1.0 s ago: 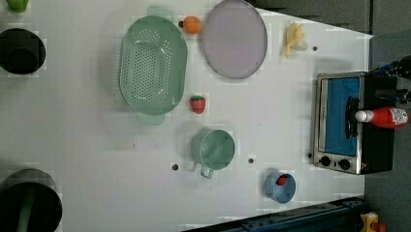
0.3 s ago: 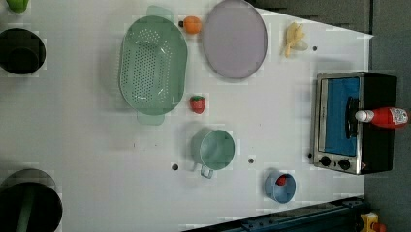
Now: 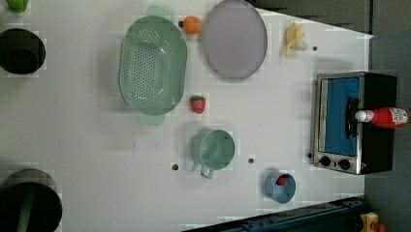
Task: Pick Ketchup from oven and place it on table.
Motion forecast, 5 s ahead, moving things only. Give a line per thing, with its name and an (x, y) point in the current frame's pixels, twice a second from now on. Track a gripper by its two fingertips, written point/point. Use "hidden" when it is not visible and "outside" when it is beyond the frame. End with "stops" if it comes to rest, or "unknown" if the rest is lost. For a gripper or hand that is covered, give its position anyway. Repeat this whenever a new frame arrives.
red ketchup bottle: (385, 117) (385, 117) (385, 117) (385, 117) (381, 119) (385, 115) (398, 112) (408, 112) hidden (317, 114) (298, 117)
black robot gripper: outside outside outside (396, 106)/(394, 133) (391, 105)/(389, 134) (393, 104)/(391, 129) (398, 101)/(398, 126) outside outside (305, 94)/(330, 111) (292, 101)/(312, 119)

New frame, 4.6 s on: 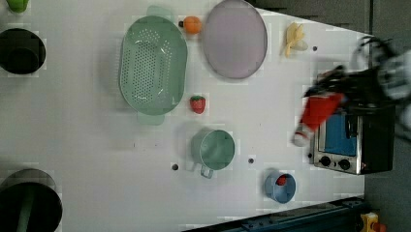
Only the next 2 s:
red ketchup bottle: (317, 114) (290, 118) (272, 124) (278, 129) (278, 129)
black robot gripper: (305, 94)/(330, 111) (286, 104)/(306, 123) (271, 110)/(287, 131) (284, 100)/(301, 123) (320, 79)/(338, 108)

